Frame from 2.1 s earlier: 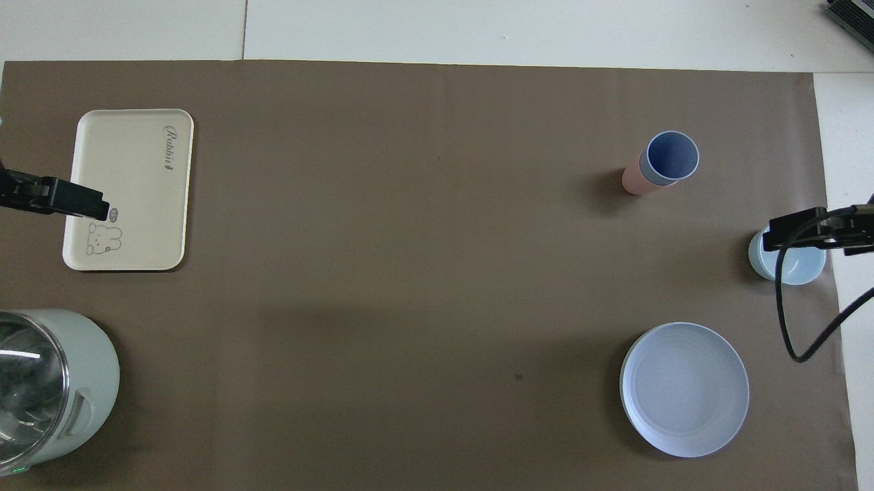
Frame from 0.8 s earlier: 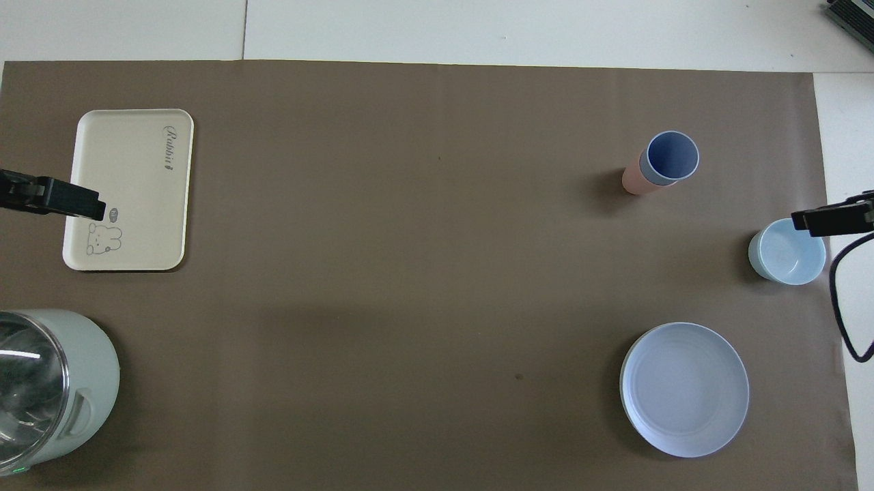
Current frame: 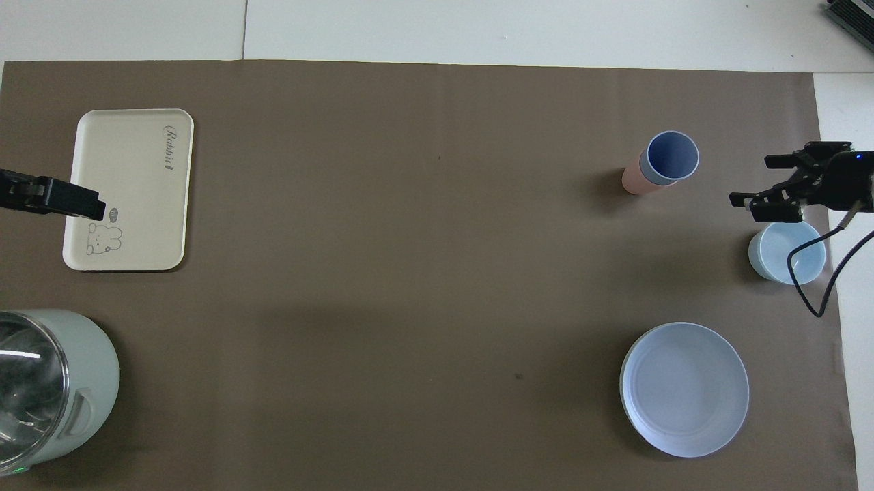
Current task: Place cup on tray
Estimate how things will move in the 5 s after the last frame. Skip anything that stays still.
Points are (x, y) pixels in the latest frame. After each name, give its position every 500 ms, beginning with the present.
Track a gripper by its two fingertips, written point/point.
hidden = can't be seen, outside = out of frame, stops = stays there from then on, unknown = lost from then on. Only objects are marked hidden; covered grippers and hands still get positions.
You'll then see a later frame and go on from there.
blue ribbed cup: (662, 162) (662, 162) (662, 162) (662, 162) (663, 161) (664, 159) (662, 158) (659, 159) (657, 158) (652, 154) (659, 132)
pink cup: (653, 169) (653, 169) (653, 169) (653, 169) (653, 169) (653, 168) (652, 167) (650, 168) (647, 166) (645, 165) (652, 149)
robot's right gripper: (763, 162)/(731, 197) (729, 161)/(705, 197) (703, 170)/(683, 204) (683, 161)/(663, 196) (672, 153)/(651, 189) (672, 148)/(650, 183) (661, 150)/(640, 185) (655, 149)/(634, 185) (651, 147)/(630, 182) (643, 147)/(624, 178) (656, 132)/(634, 162)

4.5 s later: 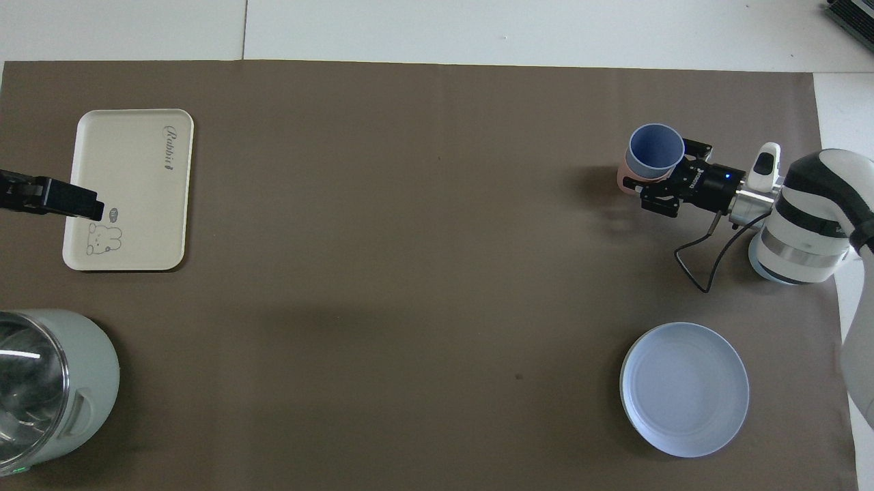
blue ribbed cup: (651, 154) (659, 132) (648, 116) (605, 110) (533, 127) (501, 151) (472, 175) (467, 180) (467, 179) (462, 168) (448, 149)
pink cup: (645, 165) (652, 149) (642, 138) (603, 137) (539, 158) (511, 182) (486, 206) (482, 213) (482, 213) (483, 210) (483, 206)
robot's left gripper: (94, 210)/(17, 202) (94, 210)/(17, 202) (93, 208)/(16, 201) (123, 179)/(53, 178) (246, 104)/(195, 131) (353, 58)/(314, 92) (426, 95)/(393, 119) (431, 135)/(403, 153) (454, 161)/(429, 175) (447, 176)/(443, 178) (429, 150)/(426, 153)
robot's right gripper: (643, 147)/(624, 178) (656, 132)/(634, 162) (642, 110)/(610, 134) (607, 115)/(567, 134) (556, 134)/(510, 152) (523, 158)/(477, 180) (501, 180)/(455, 201) stops

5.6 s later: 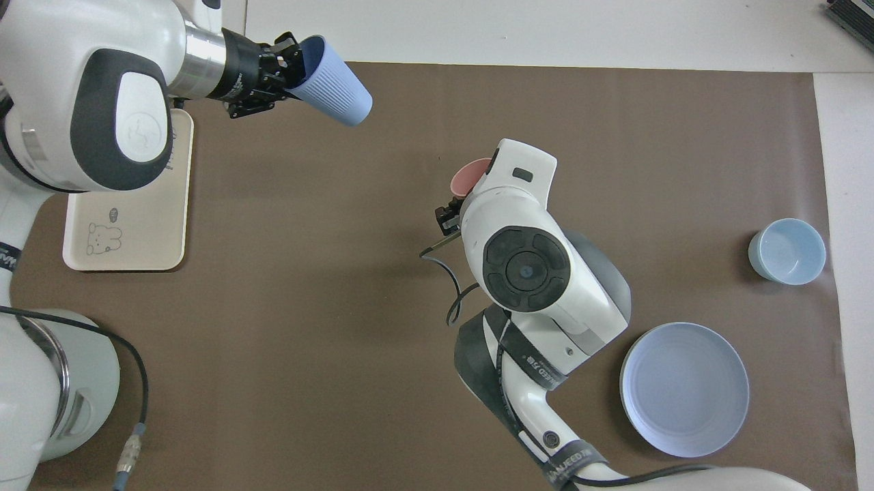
blue ribbed cup: (328, 82) (140, 81) (86, 147) (89, 169) stops
pink cup: (485, 199) (560, 139) (616, 119) (639, 123) (660, 155) (656, 168) (652, 171) stops
robot's left gripper: (272, 82)/(269, 85) (111, 79)/(107, 81) (53, 151)/(49, 152) (72, 169)/(64, 170) (56, 129)/(3, 136) (127, 137)/(62, 140) (100, 181)/(22, 183) (91, 217)/(11, 221) (86, 216)/(6, 221) (83, 206)/(3, 211) (84, 196)/(4, 200)
robot's right gripper: (515, 172)/(469, 193) (579, 123)/(533, 145) (635, 102)/(597, 127) (634, 114)/(604, 137) (661, 141)/(638, 170) (656, 153)/(634, 182) (651, 152)/(628, 180) (654, 153)/(628, 185) (661, 144)/(634, 177) (678, 136)/(648, 168) (687, 127)/(647, 153)

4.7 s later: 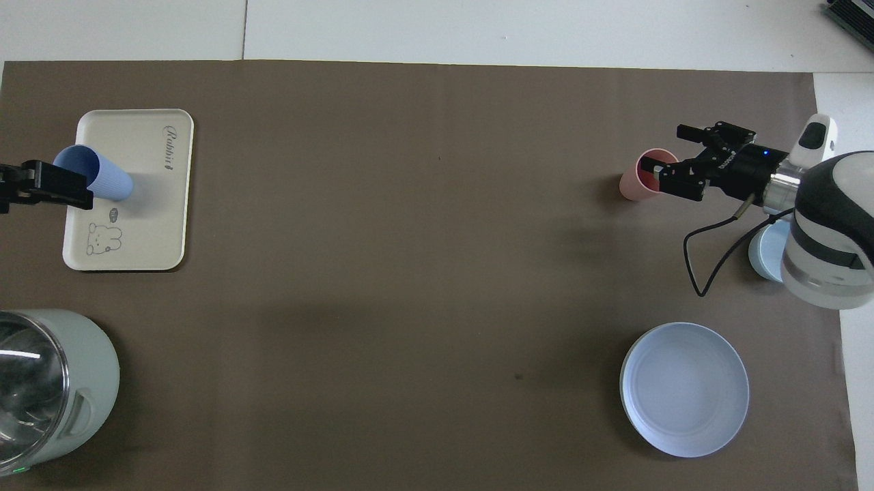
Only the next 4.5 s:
robot's left gripper: (83, 200)/(3, 204) (89, 194)/(10, 199) (95, 197)/(18, 202) stops
robot's right gripper: (677, 130)/(643, 160) (693, 126)/(649, 150) (747, 150)/(692, 156) (832, 209)/(762, 206) (860, 239)/(787, 234) (850, 247)/(775, 240) stops

